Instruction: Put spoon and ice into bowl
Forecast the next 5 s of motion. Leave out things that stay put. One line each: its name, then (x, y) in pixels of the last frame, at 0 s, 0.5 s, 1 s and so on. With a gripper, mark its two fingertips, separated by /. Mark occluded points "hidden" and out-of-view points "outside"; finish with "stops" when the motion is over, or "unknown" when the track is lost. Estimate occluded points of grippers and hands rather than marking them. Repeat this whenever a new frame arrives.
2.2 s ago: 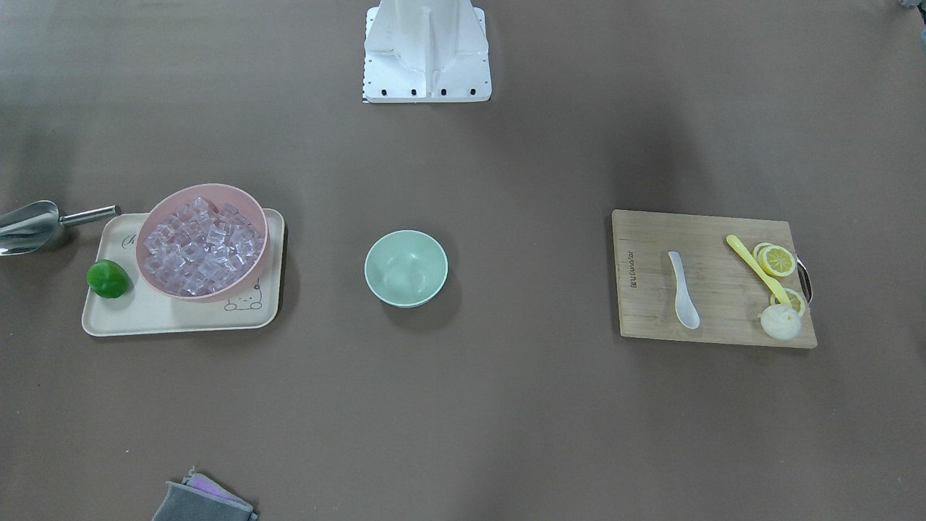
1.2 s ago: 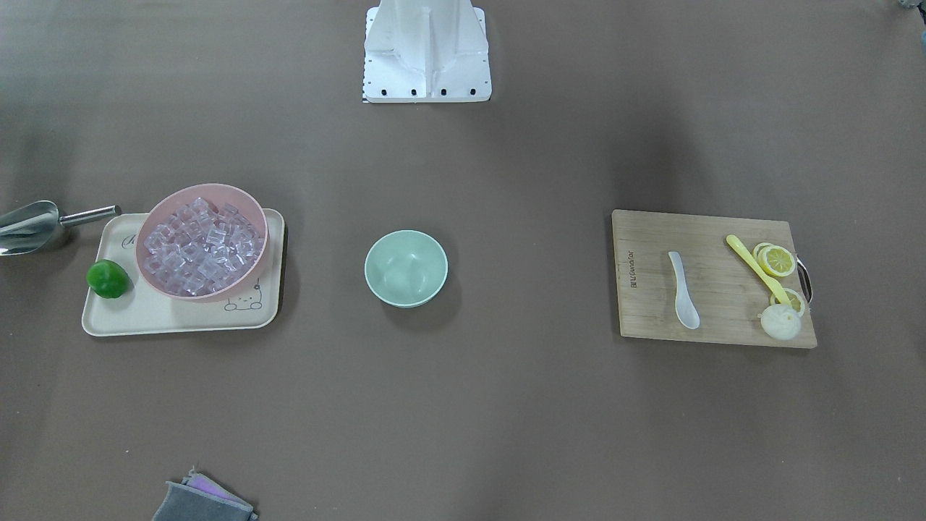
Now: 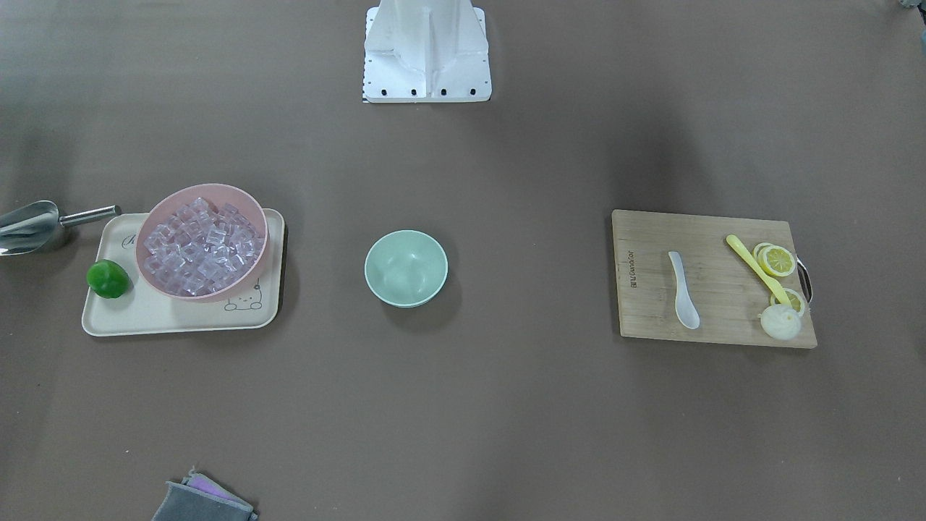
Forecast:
robot's left gripper: outside/(918, 210) outside/(916, 212) outside/(909, 220) (885, 258)/(834, 252) (762, 291)/(713, 290) (713, 295)/(665, 298) (687, 286)/(642, 288) (679, 285)/(652, 286) (678, 285)/(655, 285) (671, 282)/(662, 281) (681, 286)/(672, 286)
robot's right gripper: outside outside outside outside outside outside (34, 231)/outside (79, 242)/(23, 241) (94, 244)/(37, 242) (105, 244)/(48, 242) (147, 244)/(90, 243)

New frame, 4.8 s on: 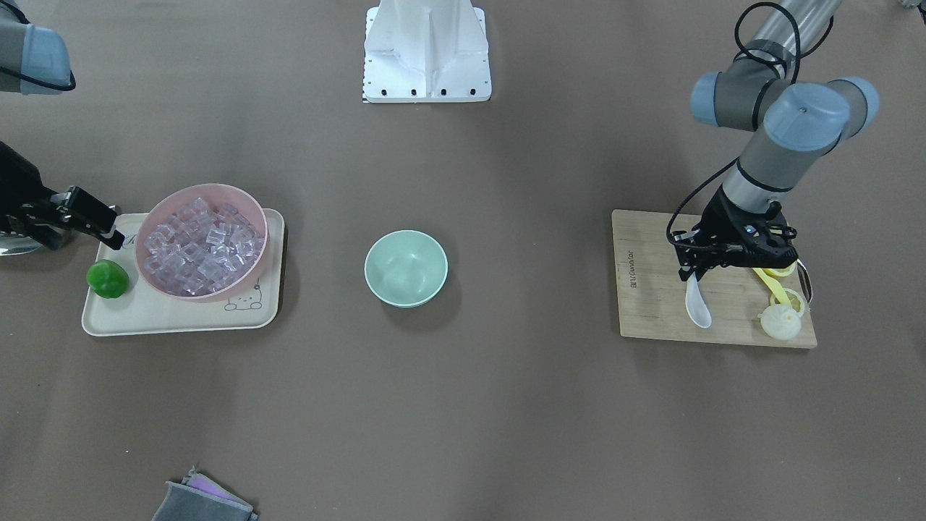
white ceramic spoon: (696, 295) (692, 302) (684, 308) (670, 310) (656, 311) (641, 310) (626, 310) (613, 308) (602, 305) (590, 302) (577, 300)
robot's left gripper: (683, 283)/(674, 283) (677, 288)/(668, 288) (671, 290)/(662, 290) (656, 294)/(647, 293) (641, 295)/(632, 294) (615, 294)/(606, 293) (610, 293)/(601, 293) (609, 293)/(600, 292) (602, 290)/(593, 290) (582, 286)/(573, 284) (569, 284)/(560, 282)
robot's right gripper: (134, 246)/(77, 244) (181, 250)/(123, 251) (197, 271)/(139, 271) (209, 277)/(152, 277) (226, 272)/(170, 272) (227, 275)/(171, 275) (225, 275)/(168, 275) (214, 275)/(158, 275) (206, 270)/(154, 269) (202, 267)/(153, 266) (198, 269)/(159, 268)

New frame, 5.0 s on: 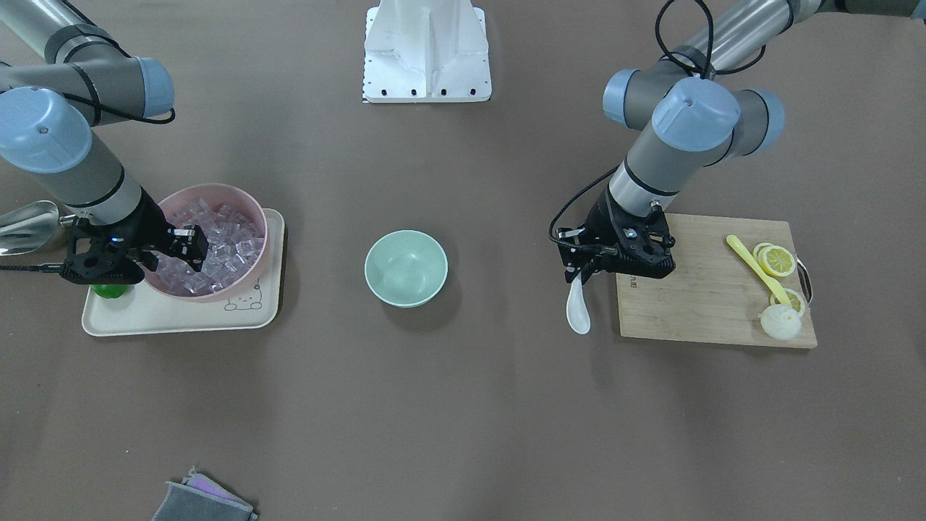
white ceramic spoon: (577, 300) (575, 299) (573, 299) (571, 299) (567, 300) (564, 302) (532, 285) (490, 262) (449, 240) (428, 236) (417, 252)
clear ice cube: hidden hidden hidden (182, 255) (181, 256) (180, 257) (181, 251) (183, 243) (185, 234) (195, 232) (238, 232)
robot's left gripper: (569, 284)/(560, 282) (565, 282)/(556, 281) (564, 282)/(555, 281) (565, 283)/(556, 281) (564, 283)/(555, 281) (559, 286)/(550, 284) (551, 285)/(541, 284) (531, 272)/(521, 269) (459, 219)/(450, 217) (413, 221)/(404, 218) (427, 235)/(400, 228)
robot's right gripper: (199, 269)/(158, 267) (189, 270)/(167, 269) (185, 258)/(158, 257) (196, 253)/(166, 252) (200, 253)/(171, 253) (196, 254)/(171, 254) (188, 257)/(170, 256) (184, 250)/(165, 249) (194, 229)/(175, 229) (213, 229)/(193, 230) (240, 227)/(220, 229)

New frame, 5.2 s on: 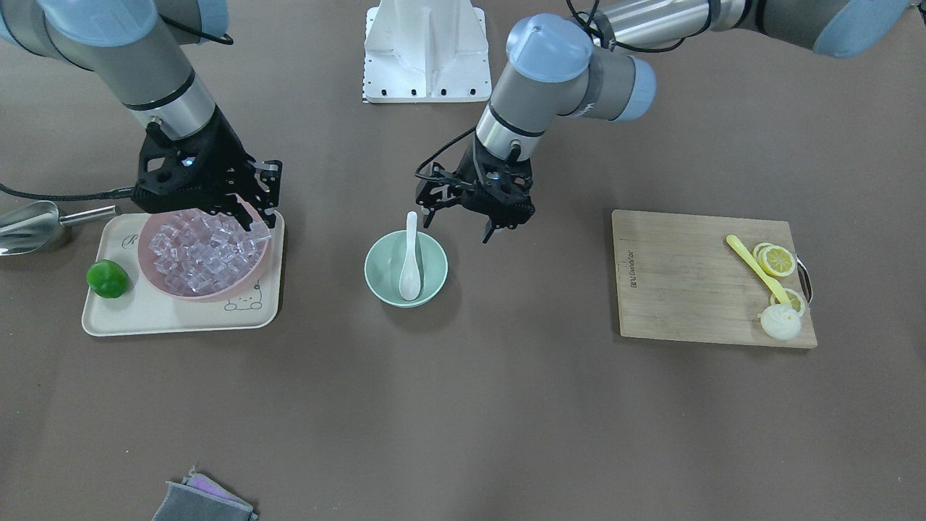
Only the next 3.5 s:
clear ice cube: (259, 232) (317, 243) (376, 255) (391, 263) (395, 271) (399, 278) stops
robot's left gripper: (465, 243)/(419, 230) (548, 266)/(493, 249) (582, 279)/(526, 261) (599, 282)/(542, 264) (681, 298)/(622, 287) (840, 293)/(778, 286) outside outside
robot's right gripper: (270, 230)/(250, 232) (352, 257)/(333, 260) (395, 263)/(377, 265) (421, 253)/(375, 257) (328, 228)/(264, 226) (145, 208)/(70, 212) outside outside

